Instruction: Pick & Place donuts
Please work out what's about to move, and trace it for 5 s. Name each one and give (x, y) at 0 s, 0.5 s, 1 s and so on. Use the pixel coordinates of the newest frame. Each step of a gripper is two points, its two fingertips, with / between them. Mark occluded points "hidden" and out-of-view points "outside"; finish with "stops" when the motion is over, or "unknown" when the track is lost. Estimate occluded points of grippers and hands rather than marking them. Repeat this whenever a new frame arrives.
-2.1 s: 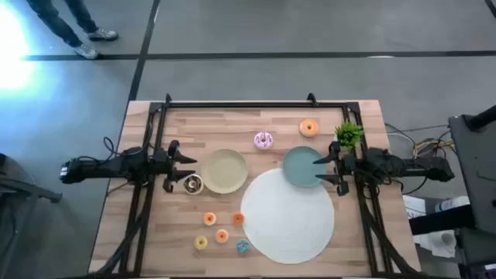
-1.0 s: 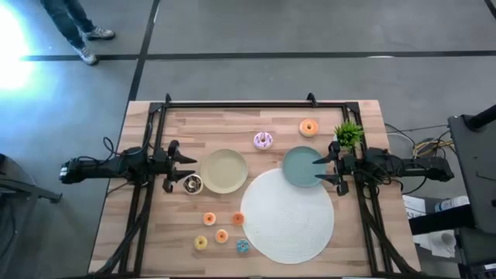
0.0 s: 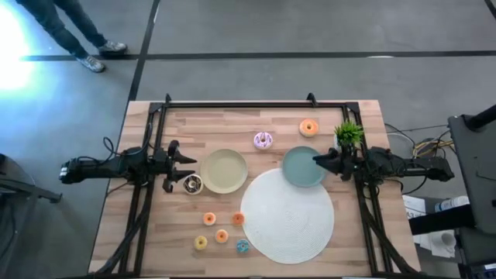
large pink frosted donut: (309, 127) (309, 127) (309, 127) (309, 127) (309, 127) (306, 126) (296, 119) (272, 108) (262, 121) (244, 130) (220, 138)
robot's left gripper: (197, 163)/(196, 172) (197, 163)/(196, 172) (197, 163)/(196, 172) (197, 163)/(196, 172) (197, 163)/(196, 172) (197, 163)/(196, 172) (197, 163)/(196, 172) (197, 163)/(196, 172) (188, 148)/(184, 149) (187, 138)/(183, 137) (197, 141)/(193, 140)
robot's right gripper: (315, 161)/(313, 158) (322, 136)/(319, 137) (297, 140)/(305, 140) (297, 129)/(306, 126) (299, 132)/(308, 129) (299, 135)/(306, 132) (290, 122)/(290, 122) (268, 103)/(268, 103) (262, 125)/(262, 125) (246, 127)/(246, 127) (217, 137)/(217, 137)

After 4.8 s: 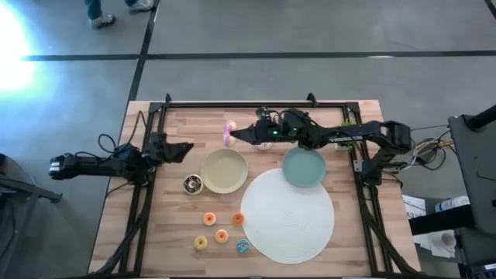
large pink frosted donut: (229, 134) (205, 143) (206, 143) (206, 144) (207, 145) (209, 147) (213, 152) (217, 159) (217, 164) stops
robot's left gripper: (196, 145)/(193, 144) (200, 139)/(196, 139) (206, 139)/(201, 140) (204, 142)/(198, 144) (204, 142)/(198, 144) (209, 147)/(206, 148) (215, 150)/(215, 150) (210, 162)/(210, 162) (206, 159)/(211, 163) (189, 165)/(192, 171) (189, 184)/(189, 192)
robot's right gripper: (229, 133)/(229, 133) (206, 142)/(206, 142) (206, 143)/(206, 143) (206, 143)/(206, 143) (207, 144)/(207, 144) (207, 145)/(207, 145) (229, 145)/(235, 144) (249, 141)/(257, 138) (246, 148)/(254, 145) stops

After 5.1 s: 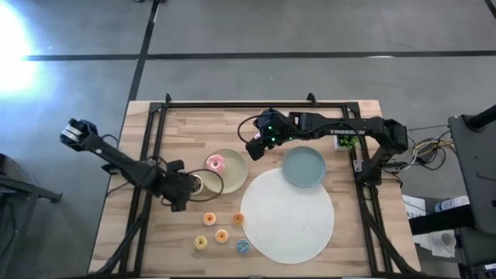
large pink frosted donut: (215, 164) (215, 164) (219, 164) (222, 164) (223, 164) hidden hidden hidden hidden (225, 158) (224, 158)
large chocolate donut: (193, 184) (193, 184) (202, 182) (211, 180) (229, 180) (229, 177) (226, 174) (224, 170) stops
beige plate: (224, 170) (224, 170) (229, 170) (233, 169) (234, 169) (232, 165) (230, 164) stops
robot's left gripper: (189, 183)/(190, 190) (192, 186)/(194, 193) (198, 186)/(198, 186) (211, 184)/(211, 185) (229, 186)/(229, 186) (229, 179)/(229, 184) (227, 171)/(227, 177) stops
robot's right gripper: (247, 149)/(254, 143) (247, 148)/(254, 143) (247, 150)/(254, 144) (257, 150)/(264, 144) (265, 149)/(273, 143) (273, 138)/(282, 135) (264, 138)/(272, 135) (245, 152)/(251, 149) (227, 163)/(230, 163) (226, 170)/(229, 170) (228, 171)/(231, 171)

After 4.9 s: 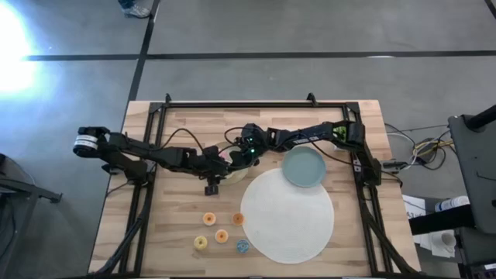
large purple striped donut: hidden hidden hidden (262, 140) (258, 139) (252, 141) (243, 149) (235, 157) stops
robot's left gripper: (225, 170)/(225, 177) (221, 167)/(222, 176) (216, 163)/(217, 173) (212, 160)/(214, 169) (211, 160)/(213, 169) (206, 158)/(209, 167) (199, 153)/(202, 162) (198, 154)/(202, 163) (198, 176)/(198, 186) (198, 194)/(198, 204) (207, 218)/(206, 228)
robot's right gripper: (228, 171)/(230, 171) (228, 169)/(231, 169) (264, 140)/(269, 139) (266, 140)/(273, 137) (260, 138)/(264, 136) (251, 137)/(251, 137) (237, 151)/(238, 150) (237, 153)/(242, 148) (241, 163)/(245, 155) (254, 195)/(256, 186) (268, 212)/(271, 203)

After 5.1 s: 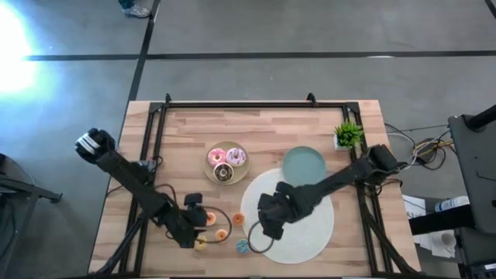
small red frosted donut: (209, 219) (209, 219) (210, 219) (214, 217) (222, 209) (230, 203) (232, 200) hidden hidden hidden hidden
robot's left gripper: (208, 220)/(206, 231) (208, 220)/(208, 229) (209, 223)/(209, 226) (209, 223)/(209, 223) (220, 211)/(220, 211) (228, 202)/(228, 203) (230, 200)/(230, 200) (232, 195)/(232, 197) (226, 184)/(227, 193) stops
robot's right gripper: (268, 214)/(271, 205) (264, 215)/(268, 206) (263, 213)/(268, 204) (248, 218)/(249, 208) (233, 206)/(231, 193) (233, 208)/(230, 193) (233, 203)/(232, 196) (234, 198)/(234, 196) (268, 179)/(268, 179) (293, 170)/(293, 170) (293, 172)/(293, 172)

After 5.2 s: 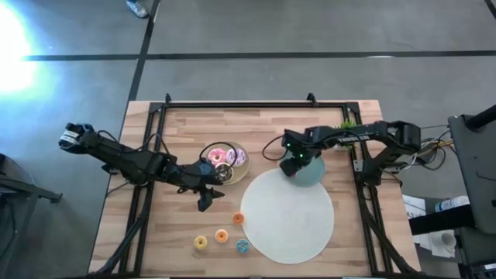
small red frosted donut: (238, 219) (238, 219) (238, 219) (238, 219) (238, 218) (238, 218) (238, 217) (238, 217) hidden (246, 173) (242, 171)
robot's left gripper: (223, 184)/(224, 193) (222, 184)/(224, 193) (218, 189)/(219, 199) (213, 202)/(213, 212) (204, 197)/(207, 207) (204, 197)/(207, 207) (204, 195)/(206, 206) (203, 194)/(206, 205) (209, 193)/(212, 203) (229, 185)/(233, 196) (235, 174)/(241, 185)
robot's right gripper: (292, 170)/(294, 169) (293, 167)/(299, 162) (272, 194)/(272, 184) (247, 210)/(243, 202) (243, 231)/(238, 224) (241, 229)/(237, 221) (241, 228)/(237, 221) (240, 219)/(239, 215) (243, 194)/(243, 194) (248, 171)/(248, 171) (244, 169)/(244, 169)

